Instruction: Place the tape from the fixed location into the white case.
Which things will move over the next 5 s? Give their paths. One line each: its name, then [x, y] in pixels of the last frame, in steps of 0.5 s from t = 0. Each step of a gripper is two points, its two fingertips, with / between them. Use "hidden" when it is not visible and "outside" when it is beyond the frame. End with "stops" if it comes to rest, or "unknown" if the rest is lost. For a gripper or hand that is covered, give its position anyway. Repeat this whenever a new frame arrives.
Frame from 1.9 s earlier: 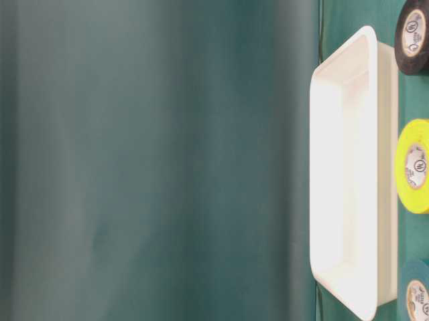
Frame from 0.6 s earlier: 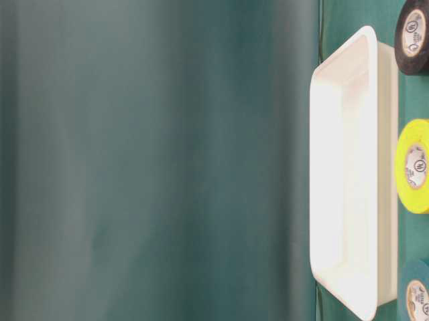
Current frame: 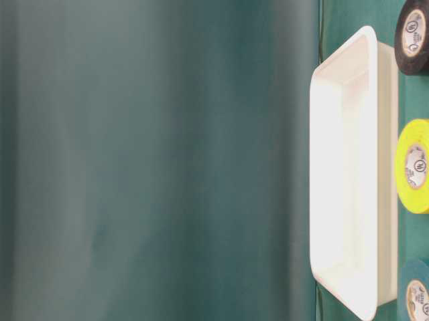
black robot gripper: outside outside outside [109, 271]/[122, 258] [129, 275]/[141, 264] [185, 290]/[195, 289] [214, 299]/[223, 308] [209, 294]/[219, 305] [207, 292]/[217, 303] [285, 295]/[287, 304] [368, 292]/[356, 302]

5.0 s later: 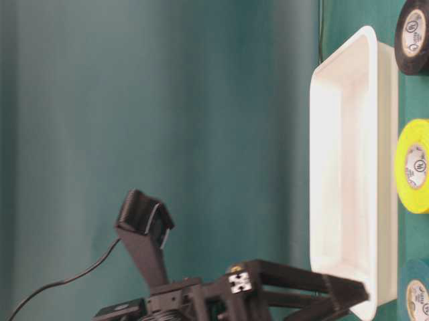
teal tape roll: [422, 302] [422, 302] [422, 302] [422, 302] [422, 302] [424, 303] [426, 303] [414, 303] [372, 303] [300, 301] [223, 304]
black robot gripper: [367, 292]/[355, 302] [410, 287]/[392, 301] [428, 284]/[422, 299] [428, 285]/[426, 300] [428, 286]/[428, 300] [428, 290]/[428, 300] [428, 294]/[428, 298] [428, 294]/[426, 298] [391, 295]/[385, 298] [315, 294]/[308, 298] [232, 301]/[227, 305]

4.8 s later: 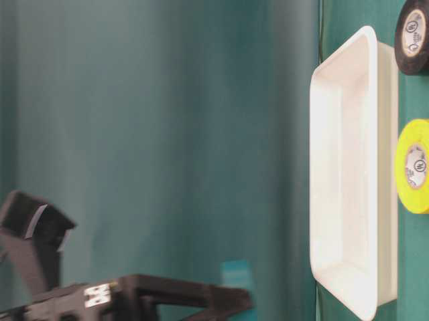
teal tape roll: [241, 302] [195, 307] [150, 313] [134, 314] [141, 310] [148, 304] [152, 283] [164, 219] [164, 200] [164, 183] [180, 182]
black robot gripper: [251, 298]/[245, 302] [202, 306]/[198, 310] [153, 314]/[150, 318] [136, 316]/[133, 320] [144, 304]/[141, 310] [153, 291]/[150, 297] [157, 271]/[154, 278] [170, 206]/[164, 215] [170, 186]/[163, 197] [170, 167]/[163, 180] [185, 168]/[178, 180]

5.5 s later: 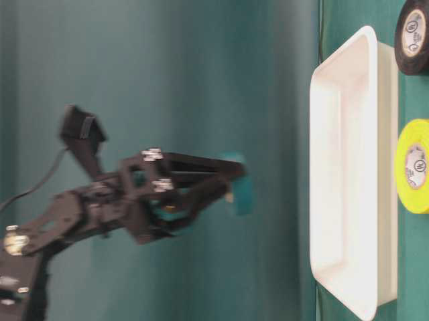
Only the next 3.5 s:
teal tape roll: [237, 184] [305, 182] [327, 185] [341, 189] [356, 193] stops
black robot gripper: [244, 169]/[235, 183] [316, 168]/[303, 182] [337, 169]/[322, 186] [350, 169]/[333, 189] [363, 170]/[344, 193] [335, 170]/[319, 193] [294, 169]/[283, 192] [253, 165]/[248, 189]

